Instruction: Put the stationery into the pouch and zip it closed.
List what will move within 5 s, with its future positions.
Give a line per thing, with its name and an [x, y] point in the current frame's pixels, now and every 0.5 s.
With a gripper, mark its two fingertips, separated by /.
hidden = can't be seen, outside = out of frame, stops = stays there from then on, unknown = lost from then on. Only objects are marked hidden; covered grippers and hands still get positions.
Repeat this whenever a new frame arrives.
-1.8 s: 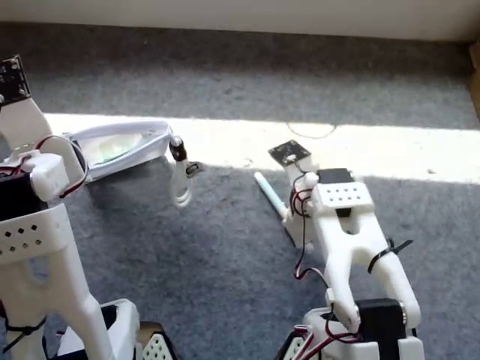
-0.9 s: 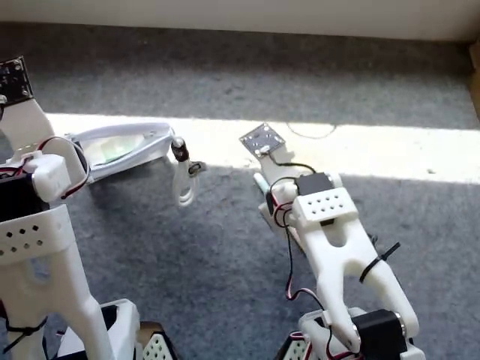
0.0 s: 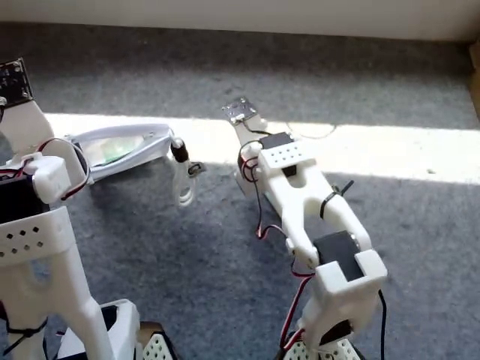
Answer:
translucent zipper pouch: [116, 153] [125, 152] [134, 151] [143, 150] [151, 151] [160, 153] [164, 153] stops
pastel blue and pink pen: hidden hidden hidden [278, 208] [247, 175] [215, 141] [193, 131] [178, 137] [167, 160] stops
left gripper: [67, 151]/[77, 157] [79, 150]/[89, 154] [91, 148]/[101, 152] [102, 146]/[113, 150] [111, 146]/[121, 150] [119, 146]/[129, 149] stops
right gripper: [262, 195]/[275, 187] [263, 194]/[276, 186] [264, 193]/[277, 186] [261, 184]/[274, 178] [236, 146]/[255, 141] [212, 107]/[235, 103] [194, 99]/[217, 96] [180, 111]/[200, 107] [185, 126]/[218, 113] [217, 133]/[253, 124] [220, 163]/[256, 150]

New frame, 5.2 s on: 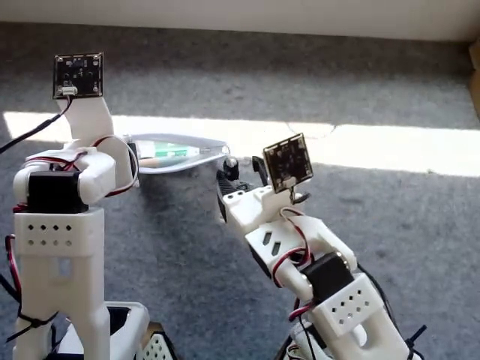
translucent zipper pouch: [166, 153] [167, 155] [167, 155] [167, 155] [167, 154] [167, 154] [168, 156] [170, 160] [183, 157] [211, 151] [245, 159]
pastel blue and pink pen: [167, 160] [167, 162] [167, 162] [167, 162] [167, 162] [167, 161] [167, 164] [169, 166] [186, 166] [214, 164] [240, 164]
left gripper: [122, 146]/[133, 149] [122, 148]/[133, 151] [122, 148]/[133, 151] [122, 148]/[133, 151] [122, 148]/[133, 151] [122, 148]/[133, 151] [123, 148]/[134, 151] [128, 147]/[138, 151] [152, 140]/[162, 145] [188, 137]/[197, 144] [206, 154]/[214, 162]
right gripper: [219, 170]/[254, 157] [221, 164]/[255, 154] [218, 164]/[234, 161] [221, 166]/[244, 155] [223, 165]/[242, 158] [224, 164]/[241, 160] [221, 171]/[233, 165] [221, 186]/[231, 179] [230, 212]/[241, 205] [242, 226]/[252, 219] [251, 223]/[263, 216]

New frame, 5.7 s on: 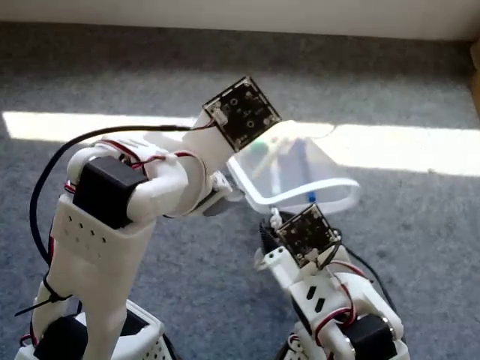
translucent zipper pouch: [293, 169] [293, 170] [293, 171] [293, 171] [292, 169] [291, 167] [286, 165] [283, 163] stops
pastel blue and pink pen: [275, 164] [275, 166] [275, 169] [274, 170] [272, 170] [269, 170] [264, 168] [259, 169] hidden hidden hidden
left gripper: [233, 178]/[239, 187] [241, 180]/[247, 189] [249, 182]/[255, 191] [256, 184]/[262, 193] [262, 185]/[267, 194] [268, 187]/[272, 196] [268, 186]/[272, 195] [268, 186]/[270, 195] [268, 184]/[271, 193] [271, 184]/[273, 193] [273, 184]/[275, 193]
right gripper: [263, 220]/[277, 211] [264, 216]/[279, 209] [266, 213]/[281, 206] [268, 209]/[284, 202] [272, 205]/[288, 198] [275, 200]/[292, 194] [279, 191]/[297, 186] [296, 177]/[313, 169] [307, 169]/[323, 162] [317, 166]/[332, 159] [327, 163]/[342, 156]

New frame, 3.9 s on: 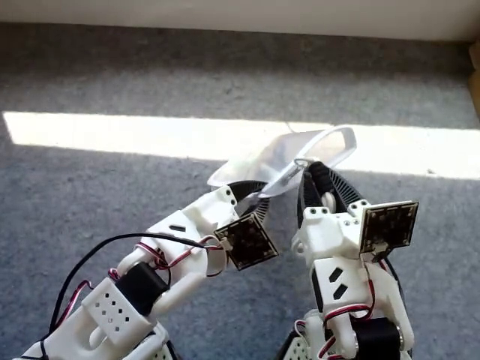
translucent zipper pouch: [283, 161] [282, 161] [281, 161] [279, 162] [277, 164] [275, 165] [272, 163] [270, 161] stops
left gripper: [268, 184]/[271, 193] [270, 184]/[273, 193] [273, 184]/[275, 193] [269, 183]/[272, 191] [264, 182]/[269, 190] [259, 182]/[265, 188] [253, 180]/[260, 186] [248, 178]/[255, 184] stops
right gripper: [305, 169]/[321, 163] [315, 166]/[331, 160] [325, 163]/[340, 157] [317, 169]/[332, 161] [305, 176]/[320, 168] [293, 183]/[308, 175] [280, 192]/[309, 179] [268, 202]/[309, 184] [263, 201]/[299, 185] [263, 194]/[283, 185] [274, 182]/[287, 176]

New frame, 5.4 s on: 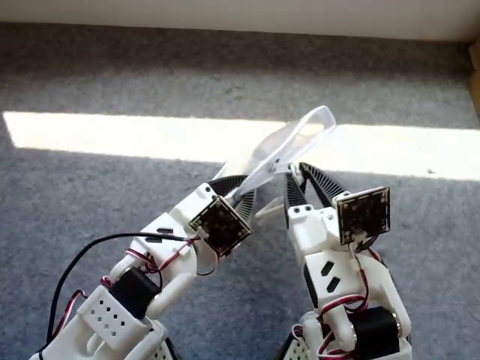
translucent zipper pouch: [269, 160] [269, 157] [268, 155] [266, 154] [266, 155] [250, 168] [234, 181] [227, 188] [232, 187] [234, 181] [235, 158]
left gripper: [250, 176]/[257, 183] [248, 174]/[264, 187] [247, 172]/[265, 185] [248, 167]/[257, 175] [250, 168]/[259, 175] [237, 174]/[246, 181] [222, 184]/[230, 190] [209, 190]/[222, 198] [200, 188]/[222, 200] [194, 183]/[218, 195] [184, 172]/[208, 182]
right gripper: [287, 170]/[301, 163] [285, 170]/[297, 163] [281, 172]/[293, 166] [275, 178]/[286, 171] [283, 163]/[295, 158] [277, 154]/[291, 146] [268, 152]/[284, 142] [272, 149]/[286, 140] [274, 143]/[288, 131] [257, 134]/[271, 122] [249, 111]/[263, 99]

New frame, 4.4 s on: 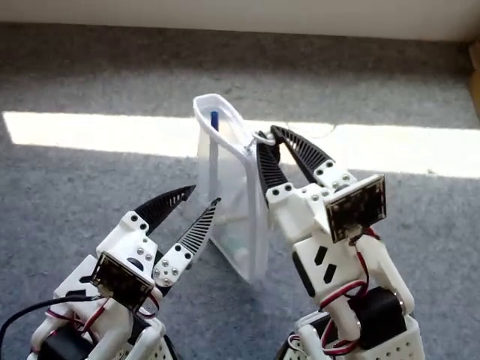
translucent zipper pouch: [233, 186] [235, 163] [236, 140] [237, 123] [239, 132] [241, 141] [243, 146] [249, 152] [263, 168] [265, 178] [261, 182]
left gripper: [196, 185]/[221, 198] [186, 174]/[210, 185] [176, 163]/[200, 171] [169, 156]/[194, 162] [176, 161]/[207, 171] [183, 167]/[220, 180] [193, 173]/[232, 192] [205, 178]/[239, 203] [214, 174]/[237, 203] [230, 189]/[241, 208] [235, 196]/[243, 210]
right gripper: [259, 139]/[272, 126] [251, 115]/[264, 104] [243, 92]/[257, 82] [237, 81]/[250, 71] [234, 116]/[247, 106] [231, 152]/[244, 142] [229, 172]/[241, 162] [225, 186]/[237, 176] [221, 210]/[234, 199] [238, 222]/[251, 210] [260, 201]/[272, 191]

